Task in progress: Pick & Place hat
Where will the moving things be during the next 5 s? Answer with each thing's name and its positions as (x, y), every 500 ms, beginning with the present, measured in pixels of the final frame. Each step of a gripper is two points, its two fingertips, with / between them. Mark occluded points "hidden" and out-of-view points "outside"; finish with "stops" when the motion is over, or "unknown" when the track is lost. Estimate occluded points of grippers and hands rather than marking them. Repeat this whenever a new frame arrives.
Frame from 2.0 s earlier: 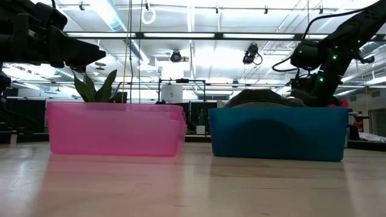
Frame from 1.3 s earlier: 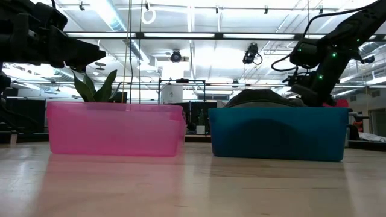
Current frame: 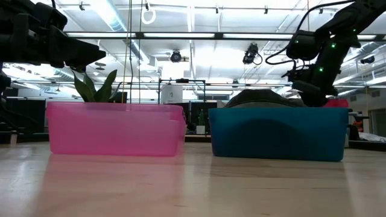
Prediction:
beige cap with reddish lining: (295, 120) (296, 120) (295, 119) (289, 112) (261, 78) (227, 40) (193, 42) (166, 58) (157, 80) (153, 89) (145, 102)
robot's right gripper: (302, 118)/(305, 117) (305, 133)/(308, 132) (307, 134)/(307, 134) (292, 109)/(292, 109) (259, 62)/(259, 62) (235, 24)/(235, 24) (205, 29)/(205, 29) (177, 45)/(177, 45) (169, 67)/(169, 67) (168, 70)/(168, 70) (165, 83)/(165, 83)

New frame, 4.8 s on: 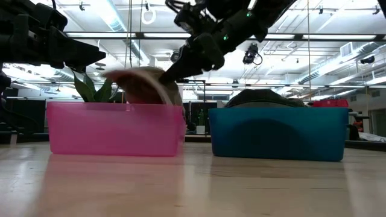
beige cap with reddish lining: (149, 93) (138, 116) (128, 140) stops
robot's right gripper: (163, 77)/(163, 77) (166, 84)/(166, 84) (166, 85)/(166, 84) (162, 76)/(164, 73) (165, 74)/(167, 70) (193, 34)/(193, 34) outside/(252, 5) (294, 4)/(287, 12) (303, 6)/(296, 13) (313, 11)/(305, 17) (315, 34)/(307, 39)

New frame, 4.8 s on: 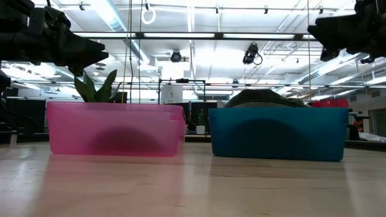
robot's left gripper: (108, 54)/(104, 48) (108, 56)/(104, 49) (108, 59)/(106, 53) (109, 51)/(105, 43) (124, 47)/(123, 45) (145, 82)/(144, 82) (148, 113)/(149, 114) (146, 134)/(145, 136) (152, 103)/(152, 104) (153, 74)/(153, 74) (150, 55)/(150, 54)
robot's right gripper: (314, 23)/(307, 29) (310, 51)/(304, 55) stops

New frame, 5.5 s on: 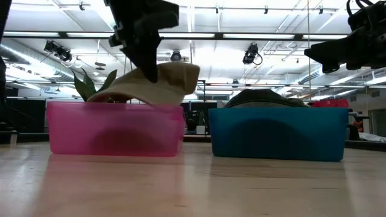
beige cap with reddish lining: (127, 140) (116, 140) (106, 139) (106, 139) (105, 139) (105, 139) (105, 139) (109, 140) (115, 140) (121, 141) (124, 141)
tan baseball cap: (148, 88) (131, 112) (121, 123) (123, 121) (124, 120) (122, 122) (120, 124) (124, 125) (131, 125) (139, 125) (142, 125)
pink plastic bin: (116, 129) (110, 129) (105, 129) (105, 129) (105, 129) (105, 129) (105, 129) (110, 129) (118, 129) (126, 130) (130, 130)
robot's left gripper: (154, 78)/(154, 78) (135, 112)/(136, 112) (135, 128)/(137, 128) (145, 104)/(151, 104) (183, 79)/(189, 80) (187, 92)/(187, 92) (159, 108)/(159, 108) (156, 142)/(156, 142) (191, 103)/(192, 103) (191, 93)/(192, 94) (213, 77)/(213, 76)

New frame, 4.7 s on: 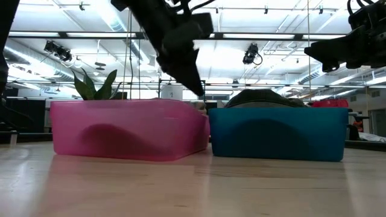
robot's left gripper: (199, 91)/(199, 90) (214, 76)/(214, 76) (209, 77)/(208, 75) (160, 77)/(160, 76) (133, 53)/(132, 52) (126, 52)/(125, 50) (106, 40)/(105, 38) (102, 37)/(100, 35) (100, 53)/(99, 52) stops

